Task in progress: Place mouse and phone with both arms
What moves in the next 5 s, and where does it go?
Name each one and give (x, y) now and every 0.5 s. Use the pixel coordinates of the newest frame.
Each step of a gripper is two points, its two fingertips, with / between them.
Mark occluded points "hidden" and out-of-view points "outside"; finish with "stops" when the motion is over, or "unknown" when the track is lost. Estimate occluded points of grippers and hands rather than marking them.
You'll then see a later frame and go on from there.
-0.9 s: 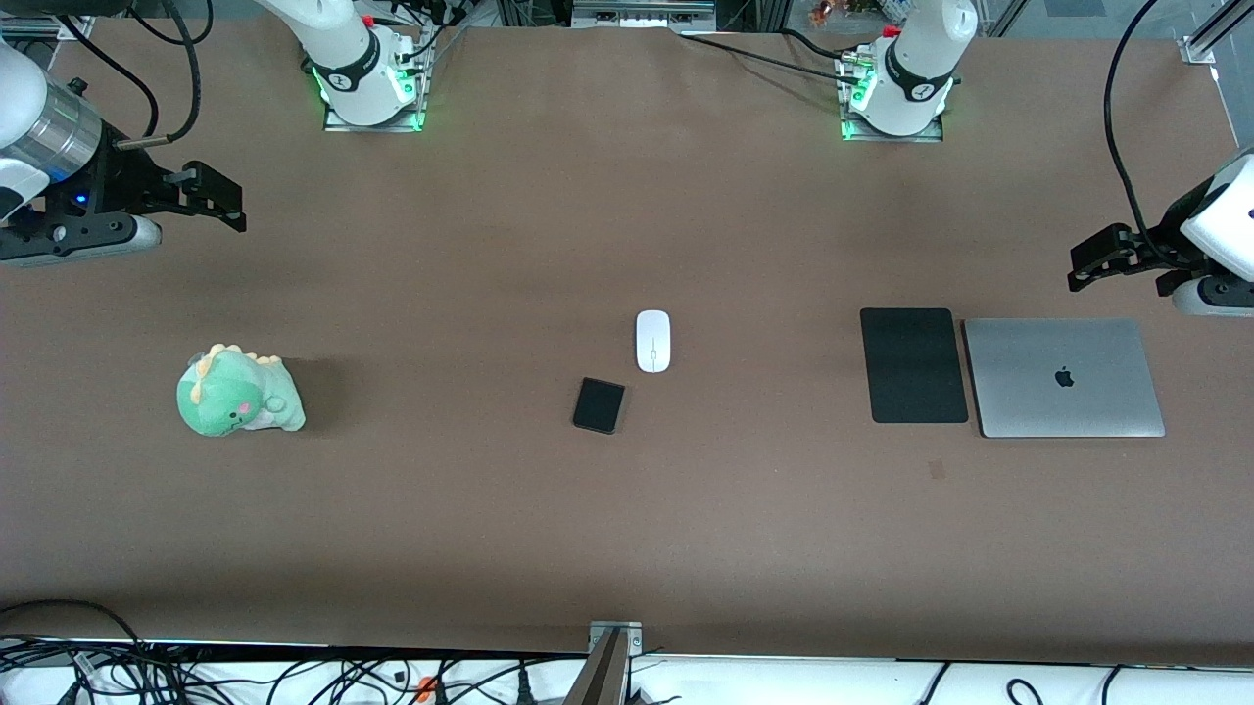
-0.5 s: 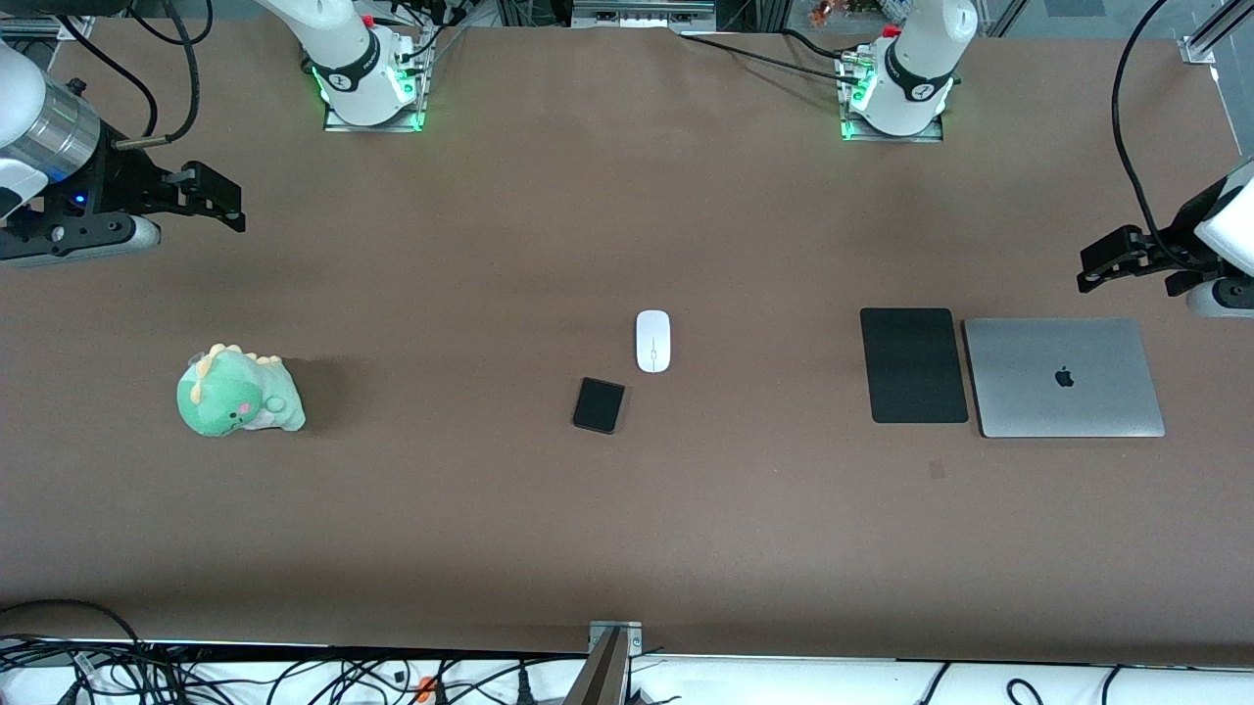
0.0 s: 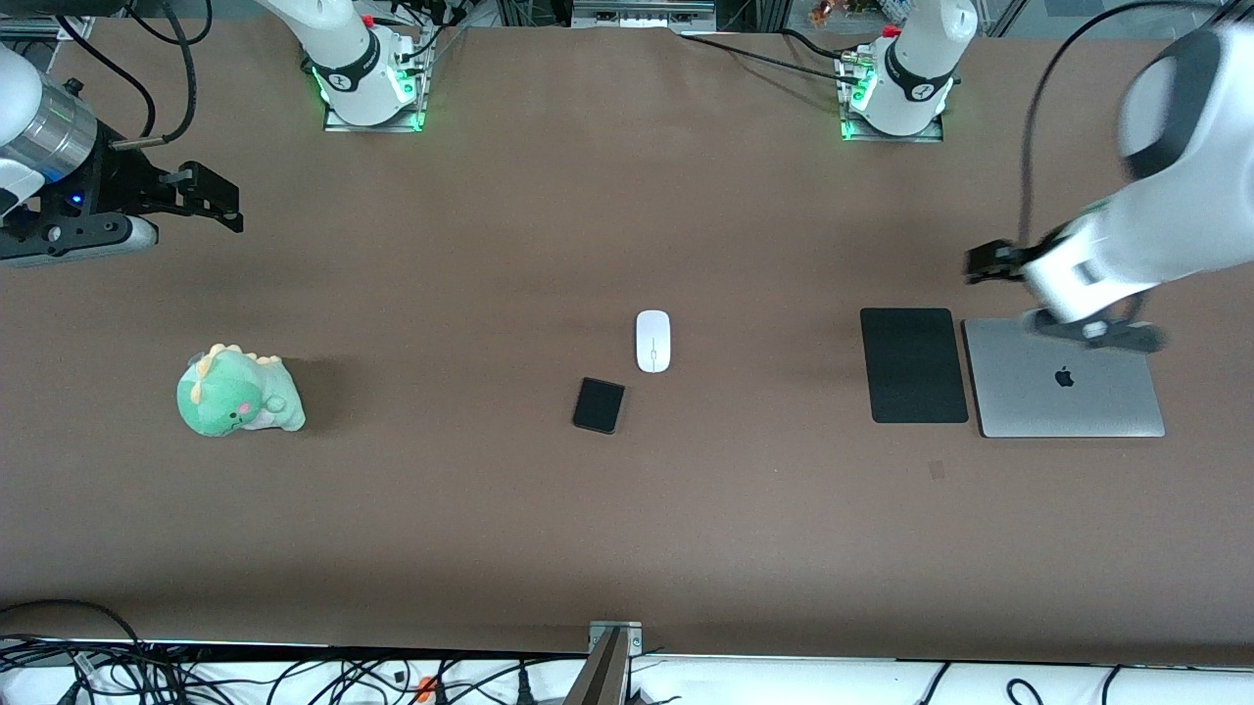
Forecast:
white computer mouse: (652, 341) (652, 341) (652, 341) (652, 341) (713, 347) (813, 358) (912, 368) stops
robot's left gripper: (979, 275)/(1051, 287) (761, 317)/(819, 332) (630, 317)/(683, 323) (619, 335)/(668, 339) (634, 343)/(667, 346) (757, 357)/(794, 361) (902, 377)/(937, 382) (900, 371)/(936, 377) (925, 365)/(983, 373) (1009, 368)/(1086, 376) (1065, 310)/(1149, 320)
robot's right gripper: (158, 236)/(236, 226) (156, 236)/(234, 226) (153, 237)/(231, 227) (149, 237)/(228, 228) (154, 244)/(232, 235) (169, 255)/(246, 246) (285, 293)/(353, 297) (467, 348)/(522, 366) (549, 382)/(598, 402) (572, 385)/(618, 402) (577, 385)/(622, 400)

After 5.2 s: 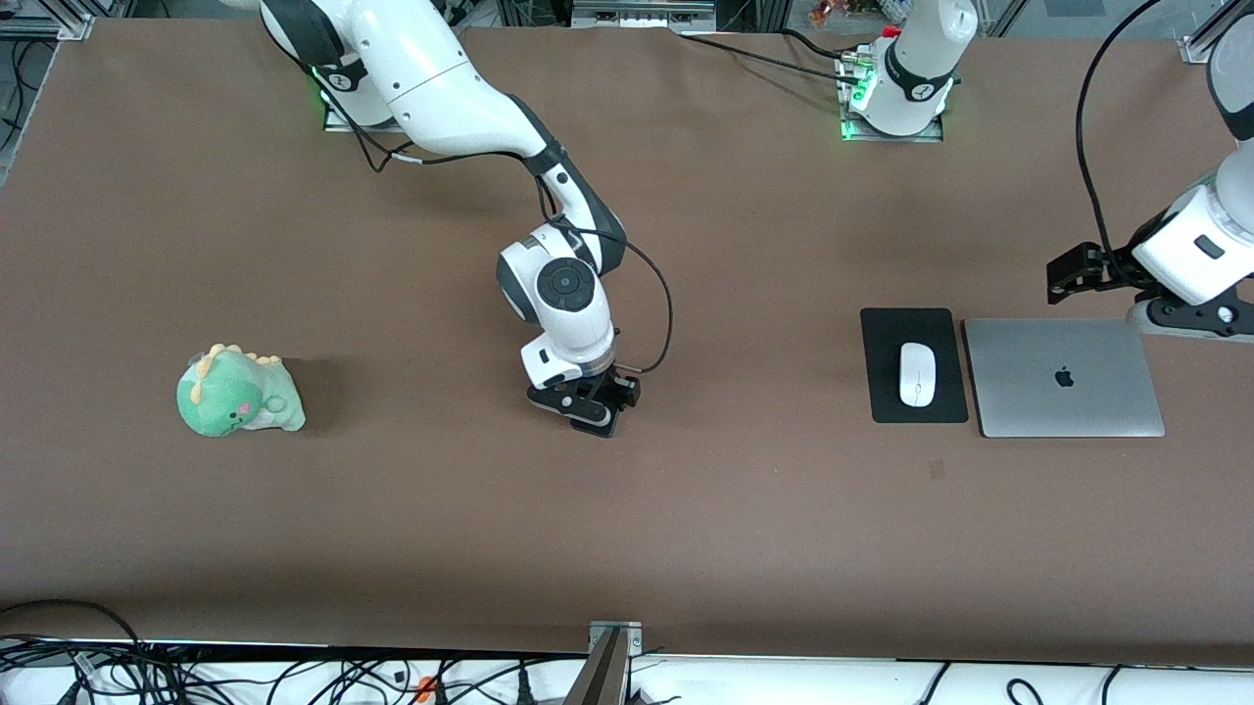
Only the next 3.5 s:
small black folded phone: (598, 405) (523, 421) (448, 437) (395, 441) (376, 437) stops
robot's right gripper: (578, 390)/(618, 403) (543, 396)/(584, 408) (434, 422)/(481, 423) (358, 427)/(402, 423) (346, 425)/(392, 423) (317, 425)/(374, 425) (245, 340)/(312, 339) (175, 261)/(249, 260)

